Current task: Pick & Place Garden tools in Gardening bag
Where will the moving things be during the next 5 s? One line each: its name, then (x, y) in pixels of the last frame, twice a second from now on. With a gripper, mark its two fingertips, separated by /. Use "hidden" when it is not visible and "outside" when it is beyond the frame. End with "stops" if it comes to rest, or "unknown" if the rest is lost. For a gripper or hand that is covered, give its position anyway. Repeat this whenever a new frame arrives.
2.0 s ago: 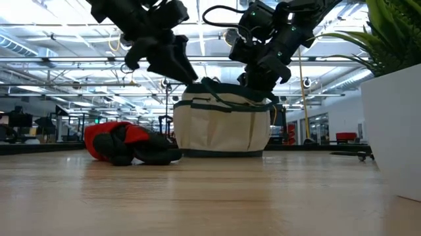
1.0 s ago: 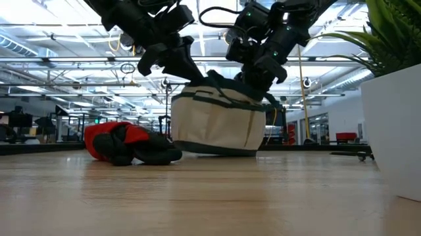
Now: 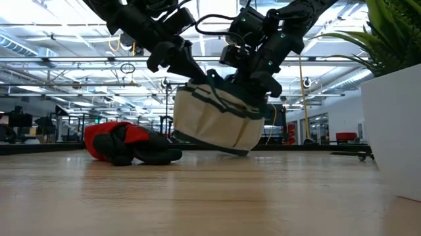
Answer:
robot's left gripper: (206, 78)/(206, 78) (202, 83)/(202, 83) (197, 88)/(197, 88) (197, 87)/(195, 88) (202, 69)/(201, 70) (198, 55)/(197, 55) (193, 61)/(193, 60) stops
robot's right gripper: (229, 118)/(224, 116) (233, 99)/(227, 97) (243, 92)/(237, 92) (257, 78)/(251, 78) (280, 69)/(272, 72) (297, 79)/(290, 83) (324, 93)/(320, 97) (361, 108)/(358, 111) (416, 127)/(411, 128) outside outside

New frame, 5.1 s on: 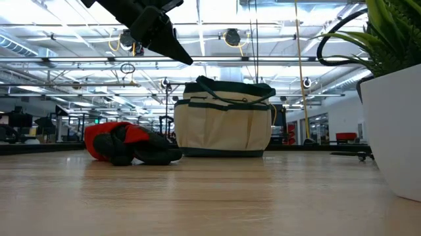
dark-bladed pruning shears: (378, 156) (358, 140) (322, 100) (295, 69) (298, 67) (300, 65) (301, 64) (300, 63) (287, 66) (273, 68) (260, 58)
robot's left gripper: (193, 62)/(192, 62) (193, 62)/(192, 62) (201, 51)/(201, 50) (226, 11)/(224, 10) (259, 36)/(257, 38) (273, 54)/(270, 57) (269, 56)/(268, 57) (267, 59)/(266, 61) (258, 73)/(257, 74) (252, 73)/(251, 74) (225, 54)/(223, 54)
robot's right gripper: outside (417, 156)/(414, 156) (354, 101)/(350, 104) (310, 62)/(309, 69) (321, 53)/(320, 61) (328, 45)/(326, 54) (329, 43)/(326, 52) (326, 41)/(323, 54) (324, 38)/(319, 61) (316, 54)/(314, 74) (311, 62)/(309, 81)

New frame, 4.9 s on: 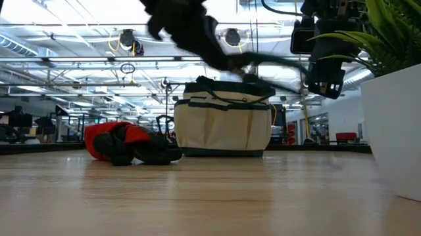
dark-bladed pruning shears: (262, 70) (243, 43) (223, 52) (204, 55) (188, 51) (197, 62) (209, 76) hidden hidden hidden hidden
robot's left gripper: (229, 62)/(228, 63) (212, 34)/(212, 34) (202, 49)/(202, 49) (184, 47)/(184, 47) (171, 39)/(171, 40) (176, 48)/(176, 48) (193, 71)/(193, 71) (210, 94)/(210, 95) (212, 96)/(212, 97) (210, 100)/(211, 101) (213, 94)/(214, 96)
robot's right gripper: (310, 60)/(308, 79) (309, 72)/(307, 88) (296, 82)/(294, 94) (297, 83)/(295, 95) (285, 93)/(286, 99) (275, 92)/(276, 97) (272, 85)/(273, 92) stops

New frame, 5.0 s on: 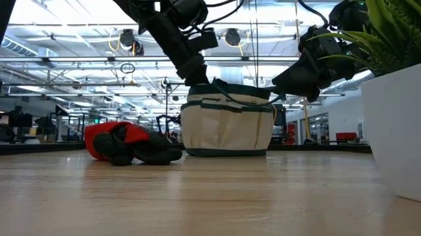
robot's left gripper: (213, 94)/(214, 96) (211, 75)/(212, 77) (180, 75)/(180, 76) (153, 89)/(153, 90) (135, 94)/(133, 93) (128, 125)/(125, 127) (127, 137)/(126, 139) (129, 137)/(129, 138) (120, 148)/(120, 151) (124, 148)/(124, 151) (123, 147)/(123, 148)

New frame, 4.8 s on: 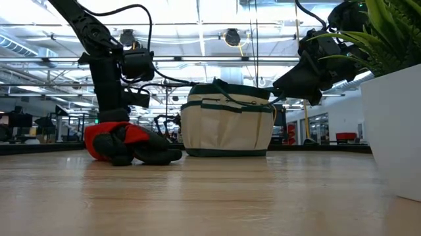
beige and green gardening bag: (227, 120) (227, 120) (228, 120) (231, 119) (231, 119) (231, 119) (231, 119) (231, 119) (229, 120) (221, 121) (211, 123)
silver-bladed garden snips: hidden hidden (154, 127) (167, 96) (184, 53) (202, 26) (224, 19) (232, 44) (231, 73) (228, 84) hidden
robot's left gripper: (124, 149)/(124, 150) (132, 142)/(132, 144) (147, 125)/(148, 126) (159, 92)/(160, 94) (174, 47)/(175, 49) (193, 22)/(196, 23) (217, 21)/(219, 21) (225, 46)/(227, 47) (219, 71)/(221, 73) (215, 88)/(215, 90) (208, 93)/(207, 96)

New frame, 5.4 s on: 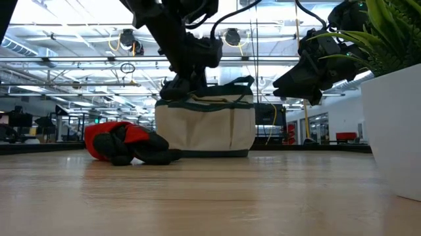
robot's left gripper: (207, 93)/(206, 96) (207, 97)/(206, 100) (201, 102)/(200, 105) (202, 104)/(201, 107) (200, 106)/(198, 108) (200, 108)/(198, 110) (200, 110)/(198, 112) (200, 110)/(198, 113) (200, 109)/(199, 111) (202, 107)/(198, 113) (199, 89)/(194, 98)

